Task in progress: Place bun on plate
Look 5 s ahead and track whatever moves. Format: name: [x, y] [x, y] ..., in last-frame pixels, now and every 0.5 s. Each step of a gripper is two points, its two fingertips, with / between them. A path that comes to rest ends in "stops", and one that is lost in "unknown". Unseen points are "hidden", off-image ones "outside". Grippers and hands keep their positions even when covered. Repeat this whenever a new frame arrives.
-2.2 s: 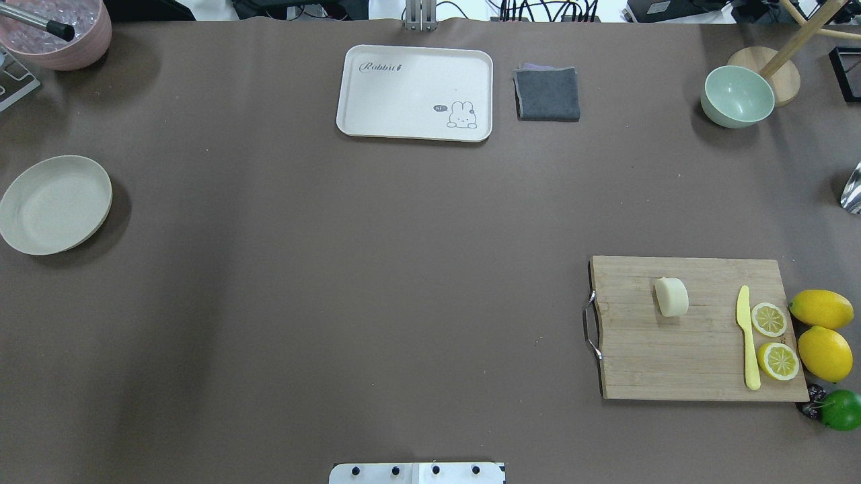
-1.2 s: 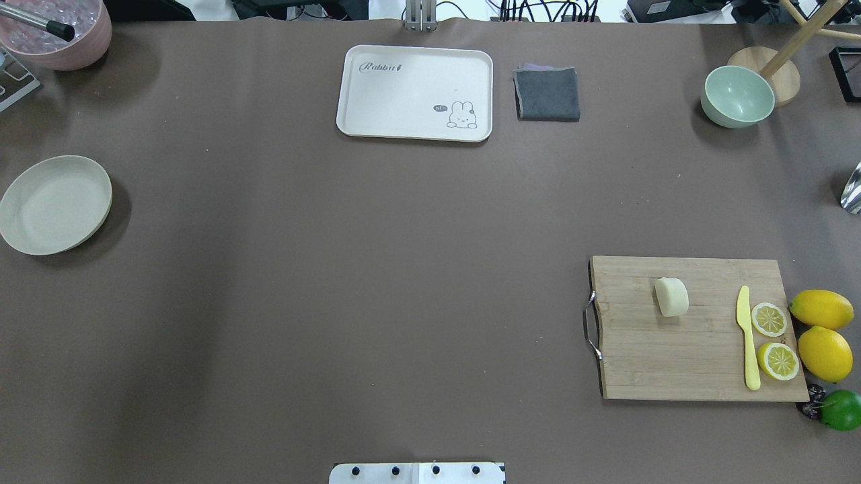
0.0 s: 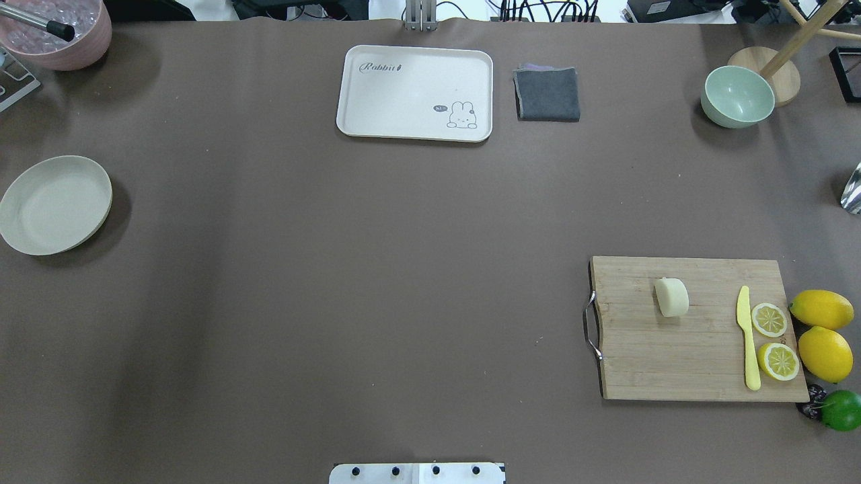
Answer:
round cream plate: [55, 204] [55, 204] [55, 204] [55, 204] [71, 197] [92, 189] [217, 167] [371, 224] [417, 250] [439, 268] [438, 270]
robot's left gripper: outside outside outside/[2, 190] outside/[26, 197] [1, 200]/[19, 200] [33, 187]/[36, 187] [151, 176]/[153, 175] [318, 235]/[320, 234] [377, 277]/[380, 276] stops
robot's right gripper: outside outside outside outside outside outside outside [829, 199]/outside [750, 236]/[797, 228] [701, 276]/[747, 266] [666, 287]/[711, 279]

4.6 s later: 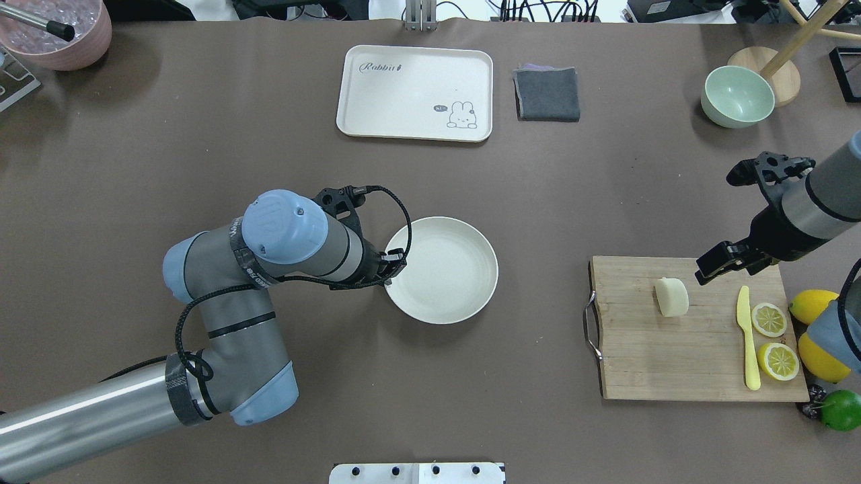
white steamed bun: [671, 296] [671, 296] [671, 296] [671, 296] [631, 277] [590, 257] [490, 247] [451, 257] [443, 262] stops
robot's left gripper: [383, 279]/[386, 278] [380, 279]/[385, 277] [364, 281]/[398, 270] [355, 279]/[398, 265] [353, 279]/[395, 265] [306, 267]/[348, 251] [200, 243]/[247, 231] [155, 233]/[205, 222] [154, 233]/[204, 222] [149, 228]/[199, 216] [96, 214]/[147, 209]
robot's right gripper: [698, 278]/[744, 269] [663, 287]/[708, 278] [650, 289]/[692, 280] [654, 296]/[683, 289] [655, 295]/[669, 292] [591, 263]/[605, 259] [481, 245]/[496, 242] [439, 257]/[454, 255] [432, 262]/[451, 259] [424, 256]/[462, 251] [499, 197]/[546, 190]

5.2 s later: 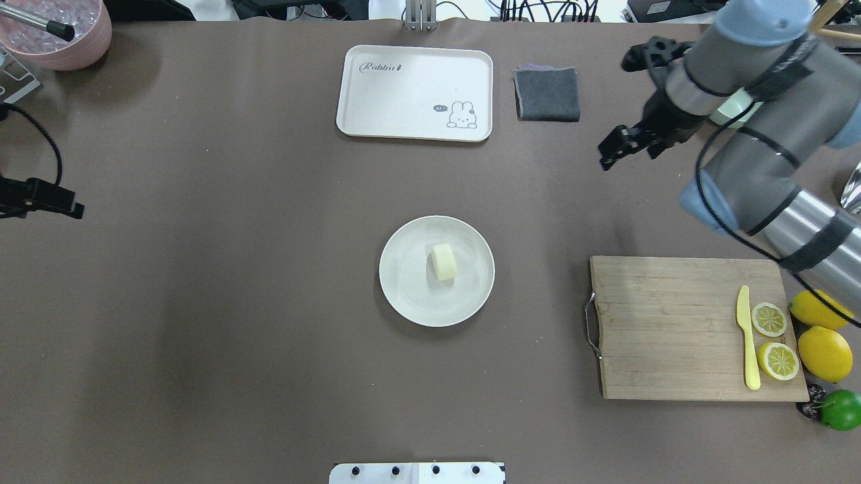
robot's left gripper: [18, 212]/[70, 214] outside outside outside outside outside outside stops
robot's right gripper: [603, 166]/[647, 155] [807, 171]/[850, 154] outside outside outside outside outside outside outside outside outside

